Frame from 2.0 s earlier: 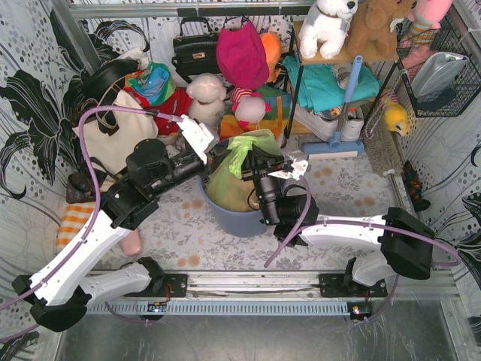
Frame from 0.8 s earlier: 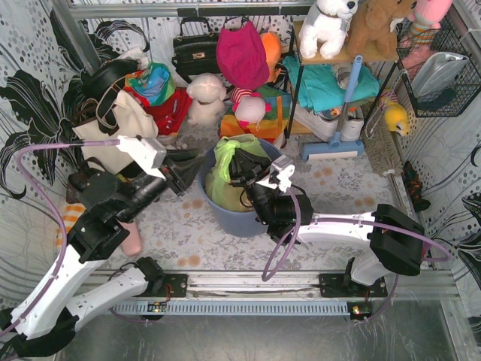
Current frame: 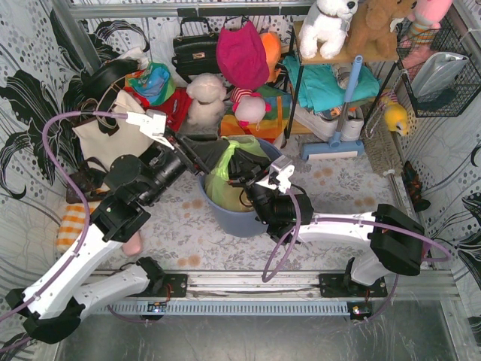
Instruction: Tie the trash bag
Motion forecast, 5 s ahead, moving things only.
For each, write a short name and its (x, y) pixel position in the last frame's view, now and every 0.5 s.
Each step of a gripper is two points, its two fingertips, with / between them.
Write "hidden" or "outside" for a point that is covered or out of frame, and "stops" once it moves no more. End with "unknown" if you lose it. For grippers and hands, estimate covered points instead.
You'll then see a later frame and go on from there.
robot's left gripper: (218, 137)/(230, 143) (231, 149)/(238, 155) (237, 161)/(242, 168) (218, 149)/(226, 158) (222, 136)/(232, 140) (221, 134)/(229, 135) (221, 134)/(227, 135) (223, 131)/(223, 131) (228, 129)/(228, 129) (232, 127)/(232, 127) (232, 128)/(232, 128)
robot's right gripper: (222, 139)/(222, 139) (225, 137)/(225, 137) (226, 136)/(226, 136) (225, 136)/(225, 136) (225, 136)/(225, 136) (224, 136)/(224, 136) (221, 138)/(226, 135) (221, 138)/(226, 135) (241, 147)/(245, 145) (235, 162)/(240, 157) (223, 166)/(227, 163)

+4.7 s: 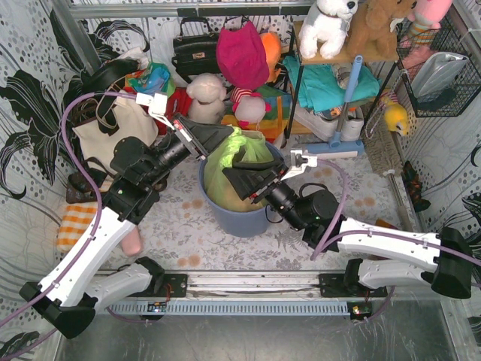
robot's right gripper: (225, 168)/(230, 164) (225, 164)/(227, 162) (225, 160)/(226, 159) (236, 162)/(236, 162) (236, 184)/(236, 184) (230, 213)/(230, 213) (252, 206)/(258, 193) (242, 194)/(254, 171) (230, 181)/(243, 161) (226, 171)/(230, 165) (226, 169)/(226, 169)

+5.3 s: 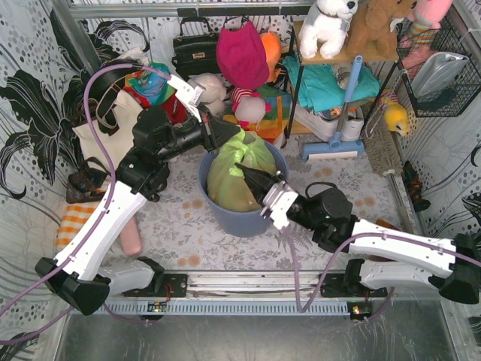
robot's left gripper: (239, 127)/(239, 127) (237, 113)/(237, 113) (240, 122)/(240, 122) (240, 126)/(240, 126) (240, 129)/(240, 129) stops
robot's right gripper: (234, 166)/(234, 166) (230, 187)/(230, 187) (236, 215)/(236, 215) (245, 183)/(250, 178) (233, 182)/(237, 178) (227, 180)/(232, 176) (214, 179)/(222, 174) (213, 173)/(213, 173) (213, 172)/(216, 171) (218, 177)/(221, 177) (224, 178)/(229, 177)

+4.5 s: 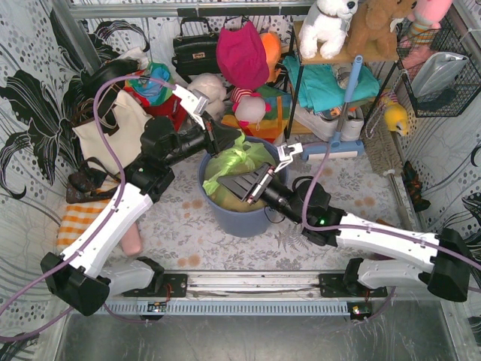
robot's right gripper: (219, 178)/(222, 177) (223, 177)/(228, 177) (215, 182)/(220, 181) (218, 180)/(222, 179) (222, 181)/(227, 177) (228, 183)/(235, 167) (221, 184)/(222, 169) (217, 179)/(216, 171) (216, 186)/(215, 179) stops

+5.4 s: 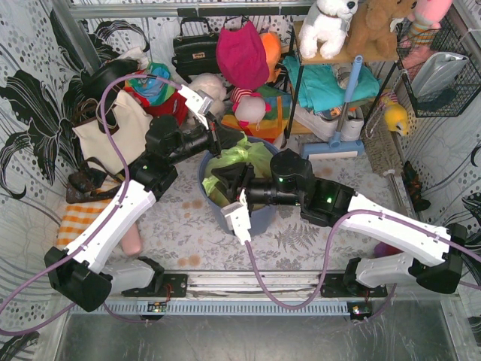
robot's right gripper: (215, 183)/(212, 174) (208, 167)/(208, 166) (203, 164)/(202, 161) (202, 175)/(202, 175) (218, 199)/(218, 199) (232, 221)/(232, 221) (241, 251)/(241, 251) (237, 217)/(242, 197) (229, 204)/(234, 186) (218, 194)/(221, 177) (214, 194)/(211, 182)

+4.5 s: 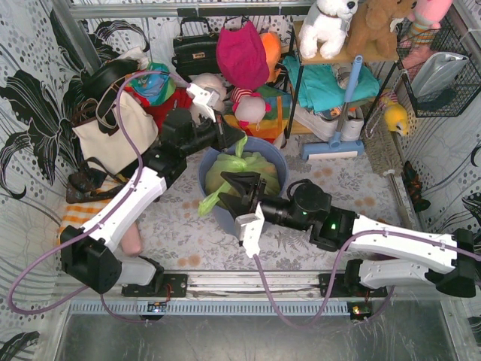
robot's left gripper: (244, 133)/(244, 133) (244, 132)/(244, 132) (244, 132)/(244, 132) (244, 132)/(244, 132) (245, 132)/(245, 132) (244, 128)/(244, 128) (243, 124)/(243, 124) (248, 119)/(248, 119) (246, 118)/(246, 118) (243, 120)/(243, 120) (226, 97)/(226, 97)
robot's right gripper: (218, 193)/(220, 177) (214, 194)/(210, 182) (196, 201)/(193, 193) (187, 198)/(187, 195) (210, 204)/(210, 204) (234, 189)/(234, 189) (240, 188)/(240, 188) (230, 214)/(230, 214) (232, 217)/(232, 217) (237, 225)/(237, 225) (240, 237)/(240, 237)

